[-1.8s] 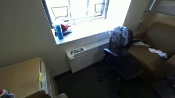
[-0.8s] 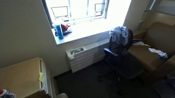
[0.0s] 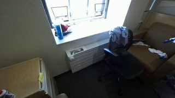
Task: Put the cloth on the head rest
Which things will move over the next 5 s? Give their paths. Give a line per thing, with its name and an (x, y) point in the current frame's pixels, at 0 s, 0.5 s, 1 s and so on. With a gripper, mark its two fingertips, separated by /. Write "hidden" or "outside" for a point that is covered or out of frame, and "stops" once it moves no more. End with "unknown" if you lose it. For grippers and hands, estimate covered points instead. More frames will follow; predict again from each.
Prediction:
gripper: outside (160, 63)/(161, 67) (155, 66)/(155, 69) (132, 65)/(131, 68) (130, 63)/(128, 67) (123, 61)/(120, 63) (121, 57)/(117, 59) (123, 61)/(119, 64) (122, 61)/(119, 64) (121, 59)/(118, 61) (120, 61)/(119, 61)

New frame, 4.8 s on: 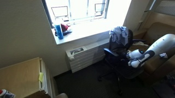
dark navy cloth: (117, 58) (117, 57) (117, 54) (117, 48) (117, 47) (120, 53) (120, 48) (121, 42) (121, 33) (121, 24) (119, 18)
light blue cloth: (119, 35) (119, 34) (119, 34) (118, 32) (112, 39) (104, 65) stops
gripper: (120, 60)/(119, 61) (119, 60)/(119, 60) (120, 48)/(120, 48) (121, 30)/(121, 30) (123, 33)/(123, 33) (127, 43)/(127, 43) (128, 27)/(128, 27) (129, 24)/(128, 24) (130, 2)/(130, 2) outside outside

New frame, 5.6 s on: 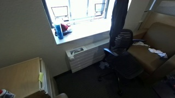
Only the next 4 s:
dark navy cloth: (119, 19) (114, 19) (113, 19) (120, 18) (125, 17) (126, 18) (124, 19) (120, 26) (117, 39)

